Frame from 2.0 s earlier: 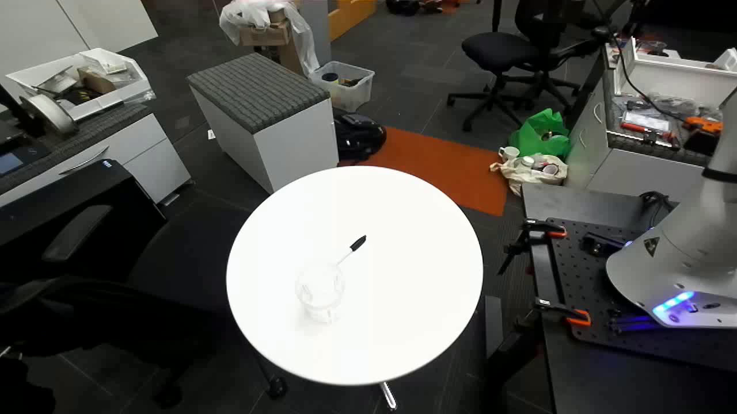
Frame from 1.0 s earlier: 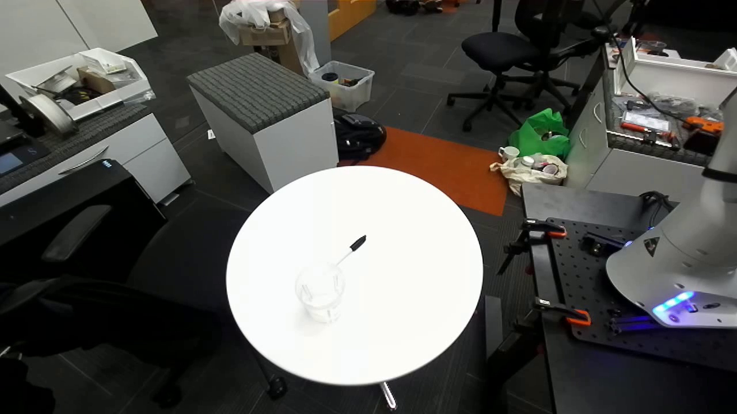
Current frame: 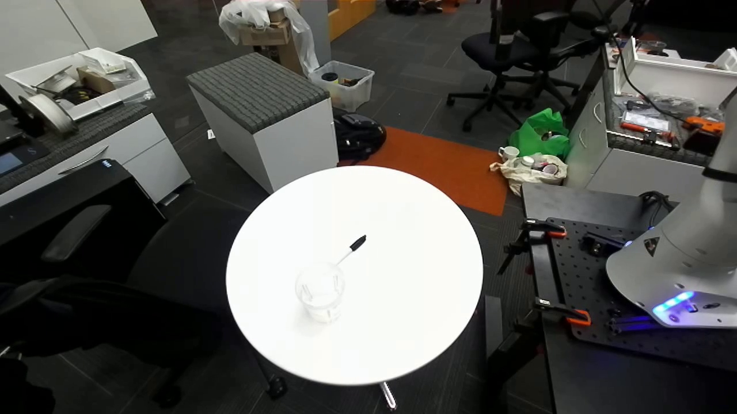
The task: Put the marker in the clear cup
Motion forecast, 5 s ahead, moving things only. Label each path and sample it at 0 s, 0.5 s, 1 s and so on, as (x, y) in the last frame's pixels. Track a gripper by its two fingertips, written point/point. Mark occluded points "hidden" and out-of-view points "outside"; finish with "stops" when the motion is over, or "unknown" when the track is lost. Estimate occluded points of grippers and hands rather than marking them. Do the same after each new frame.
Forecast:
gripper: (493, 44)/(499, 60) (467, 57)/(473, 81) (443, 76)/(450, 104) (419, 92)/(436, 119) (399, 114)/(427, 138) (379, 140)/(410, 161) (369, 151)/(399, 172) (370, 150)/(399, 171) (360, 158)/(392, 178) (340, 182)/(373, 200) (321, 209)/(353, 228)

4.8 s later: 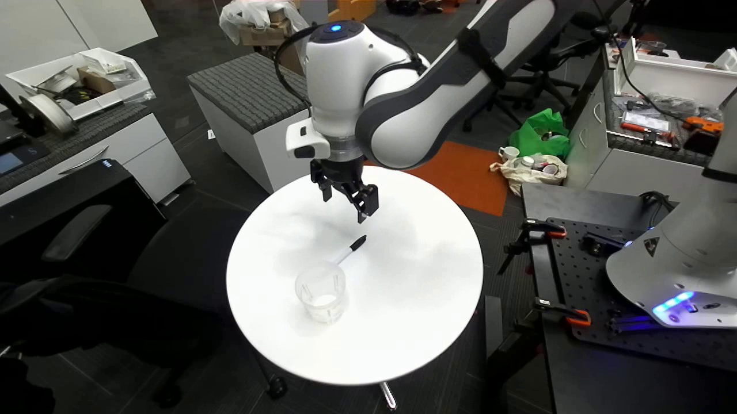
marker with black cap: (348, 252) (348, 252) (348, 252) (348, 252) (348, 252) (348, 252) (348, 252) (346, 251) (342, 248) (338, 246) (336, 239)
gripper: (328, 199)/(360, 218) (317, 221)/(348, 240) (322, 234)/(353, 251) (324, 243)/(354, 260) (324, 246)/(354, 263) (324, 246)/(352, 262) (324, 246)/(352, 262) (323, 246)/(350, 262) (322, 248)/(343, 260) (326, 252)/(331, 256) (325, 255)/(329, 258)

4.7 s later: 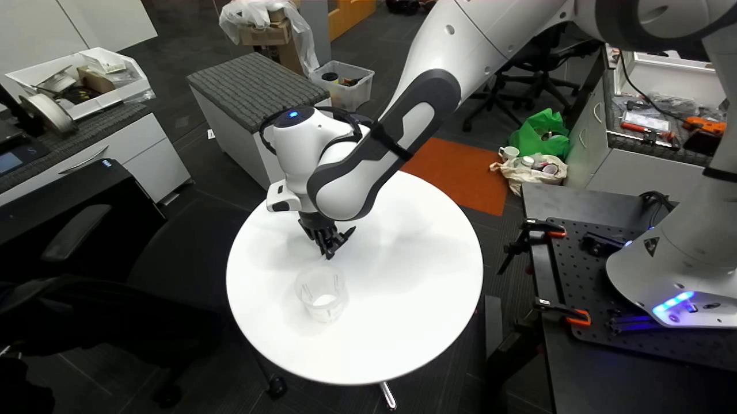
marker with black cap: (336, 245) (336, 236) (335, 227) (335, 218) (337, 211) (338, 204) hidden hidden hidden hidden (324, 249)
gripper: (326, 253)/(330, 255) (323, 256)/(327, 258) (320, 241)/(323, 244) (322, 223)/(325, 227) (326, 211)/(329, 215) (326, 208)/(331, 212) (322, 215)/(327, 219) (320, 231)/(325, 234) (314, 245)/(319, 247) (313, 259)/(319, 261) (316, 269)/(321, 271)

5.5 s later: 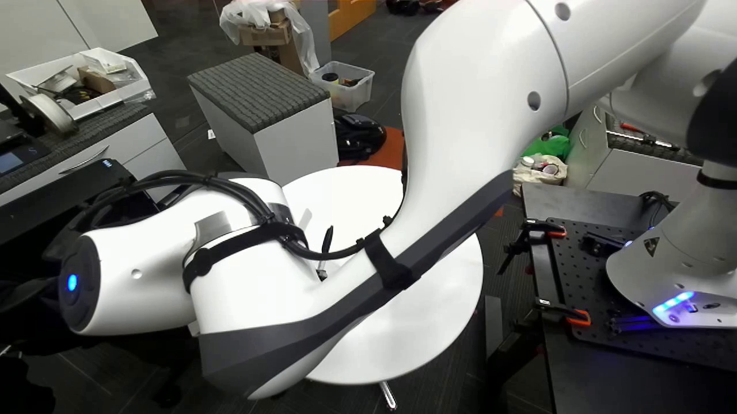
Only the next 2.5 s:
marker with black cap: (324, 259) (323, 268) (323, 277) (322, 284) stops
gripper: (312, 274)/(321, 276) (295, 274)/(327, 282) (281, 261)/(321, 273) (271, 222)/(309, 242) (273, 178)/(303, 204) (294, 146)/(319, 175)

